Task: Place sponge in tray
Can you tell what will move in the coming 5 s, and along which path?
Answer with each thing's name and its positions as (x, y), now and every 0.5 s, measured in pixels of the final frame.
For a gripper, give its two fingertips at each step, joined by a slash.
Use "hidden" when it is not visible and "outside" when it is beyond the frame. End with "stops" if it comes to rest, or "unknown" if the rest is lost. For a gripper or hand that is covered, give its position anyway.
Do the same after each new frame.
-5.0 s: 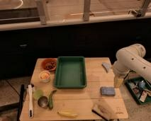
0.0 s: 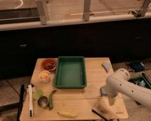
robot gripper: (112, 105)/(110, 97) (111, 107)/(110, 99) (110, 108)/(109, 100) (110, 109)/(109, 101) (109, 110)/(108, 102) (108, 110)/(107, 102) (109, 110)/(108, 102) (110, 108)/(109, 100) (110, 106)/(109, 98) (111, 104)/(109, 95) (111, 102)/(110, 93)

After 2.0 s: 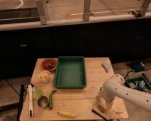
blue-grey rectangular sponge: (108, 91) hidden (108, 91) (108, 91) (108, 91) (108, 91) (108, 91) (106, 90) (105, 89) (104, 88) (102, 87)
robot gripper: (109, 110)/(108, 102) (108, 110)/(107, 102) (109, 110)/(108, 102) (110, 108)/(109, 100) (110, 106)/(109, 98) (111, 104)/(109, 95) (111, 102)/(110, 93) (109, 100)/(108, 92) (107, 99)/(106, 90) (106, 97)/(104, 89) (104, 95)/(102, 88)

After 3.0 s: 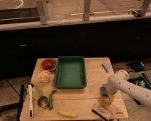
blue-grey rectangular sponge: (108, 91) (106, 90) (105, 89) (104, 88) (102, 87) (101, 86) (99, 85) (98, 84) (96, 83) (95, 82) (94, 81)
robot gripper: (111, 102)/(110, 93) (109, 100)/(108, 92) (107, 99)/(106, 90) (106, 97)/(104, 89) (104, 95)/(102, 88) (102, 94)/(100, 86) (101, 92)/(99, 85) (99, 91)/(97, 84) (97, 89)/(95, 82) (95, 87)/(93, 81) (94, 86)/(91, 80)

